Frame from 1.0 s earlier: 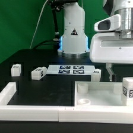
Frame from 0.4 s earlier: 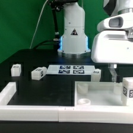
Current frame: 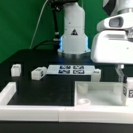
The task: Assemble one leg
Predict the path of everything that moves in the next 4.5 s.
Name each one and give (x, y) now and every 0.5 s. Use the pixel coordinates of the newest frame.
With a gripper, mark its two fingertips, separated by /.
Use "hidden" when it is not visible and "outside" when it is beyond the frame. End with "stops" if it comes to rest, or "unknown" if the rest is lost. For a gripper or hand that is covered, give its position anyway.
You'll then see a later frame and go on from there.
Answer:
white table leg with tags: (129, 92) (129, 92) (128, 91) (128, 91) (128, 91) (128, 91) (128, 91) (127, 91) (123, 91) (118, 91)
white square tabletop: (103, 95) (103, 95) (103, 95) (103, 95) (103, 95) (103, 95) (103, 94) (102, 94) (100, 94) (97, 94)
gripper: (126, 82)/outside (124, 82)/outside (126, 81)/outside (123, 81)/outside (118, 80)/outside (120, 82)/outside (119, 83)/outside (123, 83)/outside (119, 82)/(131, 83) (112, 81)/(123, 83)

